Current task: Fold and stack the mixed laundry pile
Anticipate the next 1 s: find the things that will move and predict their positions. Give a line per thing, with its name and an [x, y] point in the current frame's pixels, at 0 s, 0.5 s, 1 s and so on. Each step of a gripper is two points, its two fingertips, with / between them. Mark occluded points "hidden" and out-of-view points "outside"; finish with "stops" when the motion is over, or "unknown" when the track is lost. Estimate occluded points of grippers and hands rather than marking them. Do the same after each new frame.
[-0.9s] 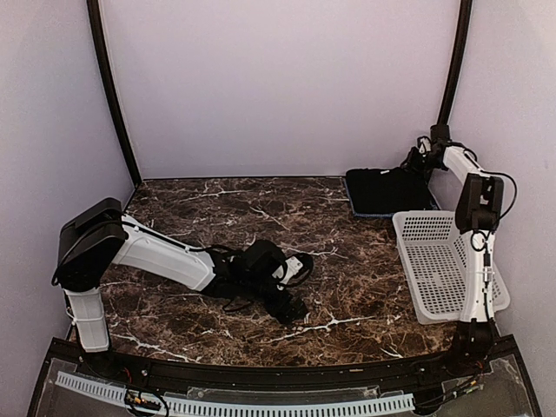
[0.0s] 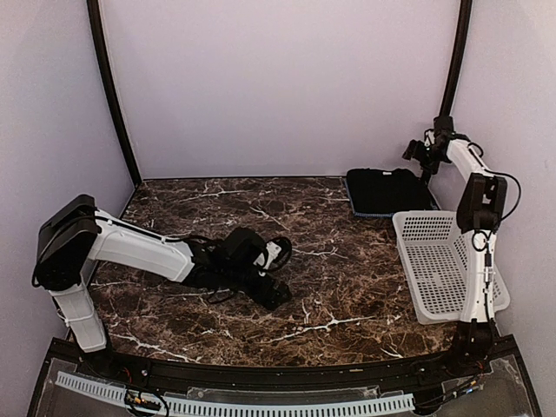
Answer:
robot's left gripper: [264, 277]/[290, 295] [205, 184]/[234, 182] [186, 213]/[215, 209]
robot's right gripper: [402, 155]/[420, 166] [386, 99]/[410, 108] [317, 195]/[341, 192]

